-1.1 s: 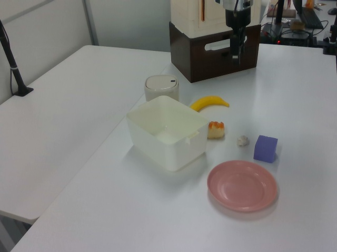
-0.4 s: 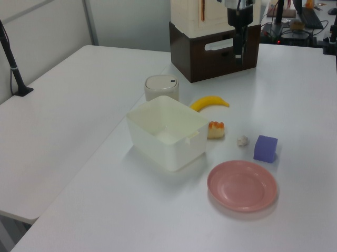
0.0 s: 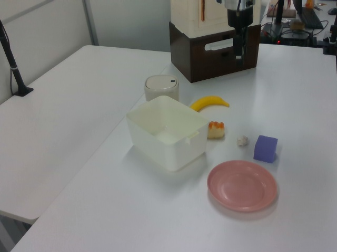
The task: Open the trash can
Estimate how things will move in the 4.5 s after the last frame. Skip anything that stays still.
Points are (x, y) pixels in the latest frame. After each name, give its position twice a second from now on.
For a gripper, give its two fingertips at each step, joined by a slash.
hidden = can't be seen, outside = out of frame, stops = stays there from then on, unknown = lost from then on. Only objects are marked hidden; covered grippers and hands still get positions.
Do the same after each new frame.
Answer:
gripper: (243, 53)/(239, 64) (243, 53)/(240, 65) (242, 61)/(241, 67) (220, 61)/(220, 62) (187, 70)/(186, 71) (172, 77)/(171, 78) (168, 80)/(168, 80) (167, 73)/(167, 74) (193, 61)/(189, 64) (233, 46)/(225, 55)

